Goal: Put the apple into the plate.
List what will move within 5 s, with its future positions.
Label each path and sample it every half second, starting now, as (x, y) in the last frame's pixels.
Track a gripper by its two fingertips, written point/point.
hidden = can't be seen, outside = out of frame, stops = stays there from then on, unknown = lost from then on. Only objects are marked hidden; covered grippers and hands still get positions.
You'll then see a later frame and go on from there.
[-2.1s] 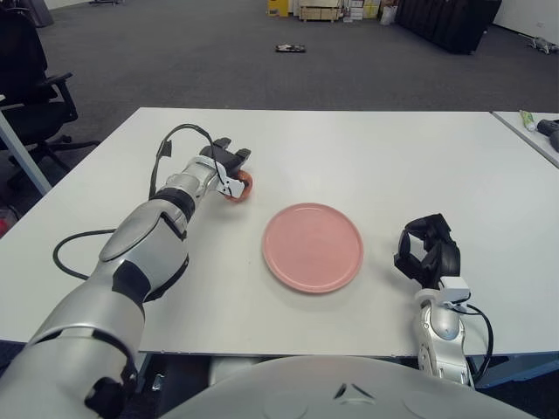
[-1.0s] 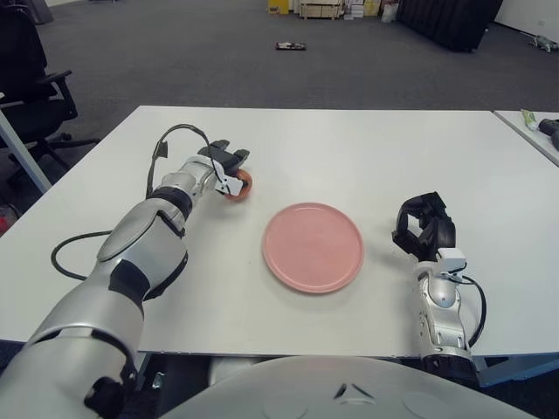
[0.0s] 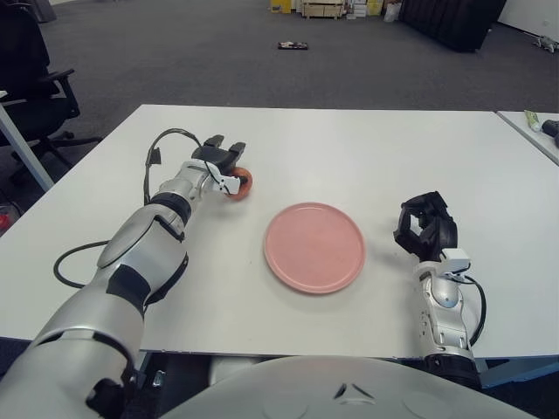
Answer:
red apple: (237, 183) (238, 184) (239, 183) (239, 182) (238, 177) (245, 166) (252, 162) (246, 166) (242, 165) (238, 164) (229, 165)
left gripper: (247, 180)/(244, 145) (248, 182)/(246, 148) (249, 182)/(249, 145) (250, 178)/(252, 135) (247, 159)/(255, 105) (245, 158)/(251, 103) (247, 183)/(246, 132) (256, 190)/(248, 143) (260, 183)/(249, 134) (264, 175)/(251, 126) (268, 177)/(259, 127)
right gripper: (405, 209)/(402, 205) (407, 209)/(404, 205) (407, 210)/(403, 206) (407, 210)/(403, 206) (408, 211)/(404, 206) (407, 211)/(404, 207) (407, 211)/(405, 207) (406, 214)/(403, 209) (408, 218)/(405, 212) (410, 221)/(407, 216) (410, 223)/(409, 218)

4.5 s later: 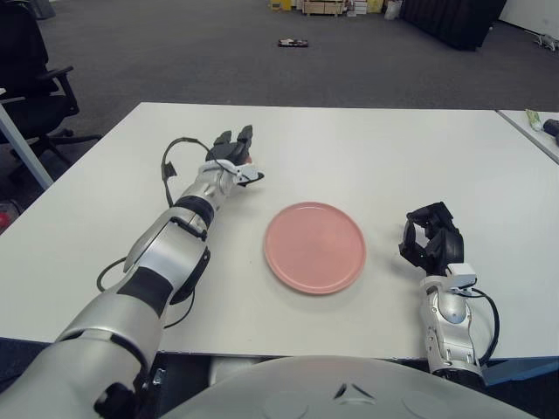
red apple: (238, 164) (229, 165) (221, 165) (215, 166) hidden (231, 167) (236, 166) (238, 167) (240, 168) stops
left gripper: (264, 175)/(251, 126) (268, 177)/(259, 127) (271, 178)/(268, 128) (271, 179)/(271, 129) (253, 179)/(256, 131) (235, 181)/(241, 129) (225, 180)/(231, 130) (232, 184)/(234, 137) (238, 187)/(238, 143) (245, 190)/(242, 148) (248, 191)/(251, 148)
right gripper: (410, 221)/(407, 216) (410, 223)/(409, 218) (411, 225)/(410, 221) (412, 227)/(412, 223) (412, 229)/(413, 224) stops

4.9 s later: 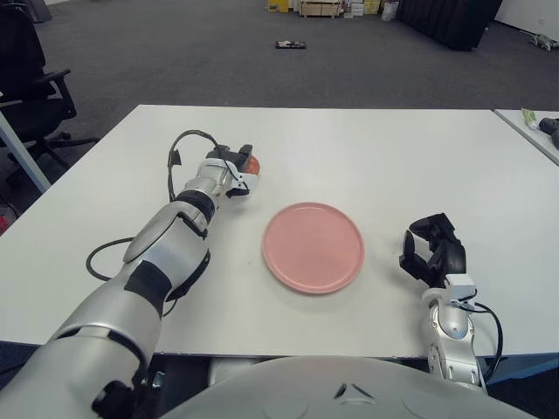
red apple: (245, 168) (241, 171) (238, 173) (235, 175) hidden hidden hidden hidden (205, 162) hidden (218, 174)
left gripper: (249, 191)/(251, 148) (245, 193)/(252, 152) (241, 194)/(254, 156) (237, 196)/(253, 159) (235, 194)/(248, 165) (234, 191)/(243, 169) (231, 174)/(241, 153) (235, 146)/(245, 130) (246, 128)/(256, 115) (245, 129)/(254, 117) (228, 131)/(236, 120)

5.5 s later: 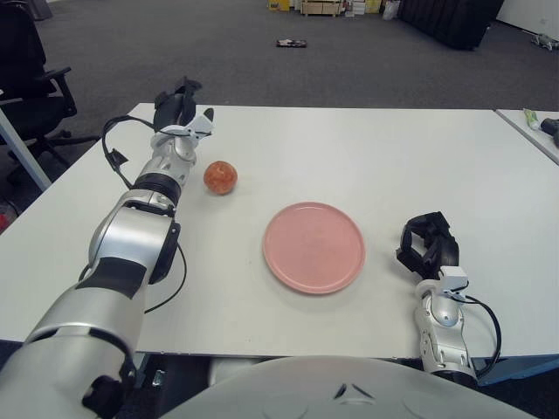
red apple: (220, 177) (216, 172) (213, 167) (216, 163) (217, 167) (216, 169) (214, 169) (214, 171) (215, 172) stops
left gripper: (211, 108)/(200, 86) (211, 117)/(193, 96) (217, 132)/(196, 112) (226, 151)/(208, 131) (234, 166)/(216, 144) (234, 172)/(216, 149) (233, 176)/(215, 151) (231, 182)/(215, 152) (228, 188)/(216, 153) (222, 191)/(218, 155) (218, 194)/(220, 156)
right gripper: (406, 226)/(408, 223) (407, 227)/(408, 223) (410, 228)/(410, 223) (416, 226)/(414, 221) (420, 229)/(418, 224) (430, 233)/(428, 227) (442, 237)/(439, 231) (444, 241)/(441, 235) (446, 245)/(443, 238) (453, 244)/(448, 235) (459, 243)/(452, 232)

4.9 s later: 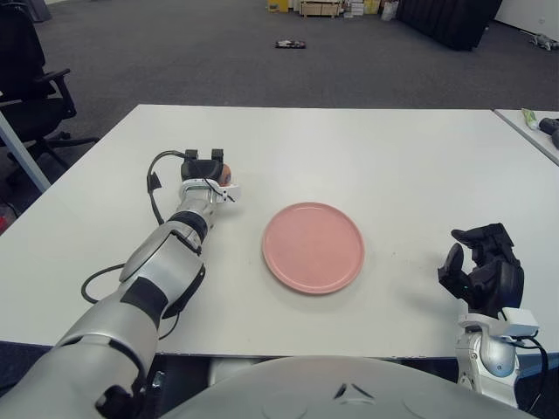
red apple: (216, 176) (216, 176) (219, 176) (228, 175) (240, 162) (254, 132) (278, 124) (307, 159) (317, 201) (312, 226) (309, 235)
left gripper: (218, 194)/(220, 156) (218, 193)/(219, 156) (223, 193)/(221, 157) (232, 190)/(228, 159) (244, 177)/(237, 146) (257, 150)/(253, 115) (279, 144)/(280, 105) (298, 177)/(316, 141) (303, 213)/(332, 187) (297, 231)/(331, 216) (294, 237)/(330, 228)
right gripper: (458, 244)/(452, 232) (461, 243)/(453, 232) (461, 242)/(453, 231) (459, 240)/(450, 229) (456, 238)/(448, 228) (455, 236)/(446, 227) (453, 236)/(444, 226) (451, 235)/(442, 225) stops

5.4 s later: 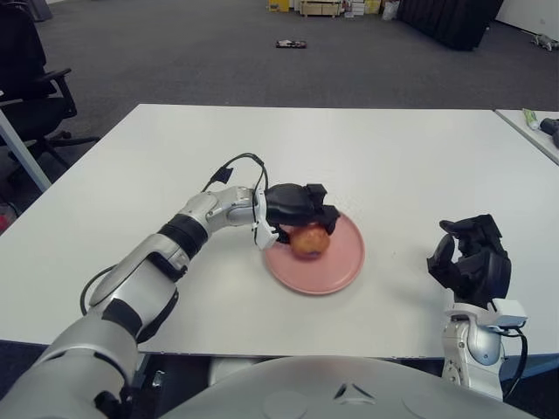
red apple: (309, 239) (309, 244) (309, 249) (308, 252) (303, 251) (296, 258) (301, 257) (300, 254) (297, 256) stops
left gripper: (293, 240)/(330, 232) (294, 225)/(335, 203) (296, 210)/(340, 174) (292, 191)/(332, 145) (265, 162)/(281, 126) (240, 163)/(253, 145) (227, 175)/(240, 165) (236, 191)/(240, 184) (237, 203)/(238, 196) (237, 208)/(236, 201) (236, 213)/(235, 206)
right gripper: (449, 234)/(440, 223) (448, 233)/(440, 223) (448, 233)/(440, 223) (446, 233)/(438, 223) (442, 234)/(433, 222) (437, 230)/(430, 220) (420, 221)/(414, 211) (411, 216)/(405, 208) (407, 215)/(401, 207) (402, 223)/(396, 218) (397, 230)/(391, 227)

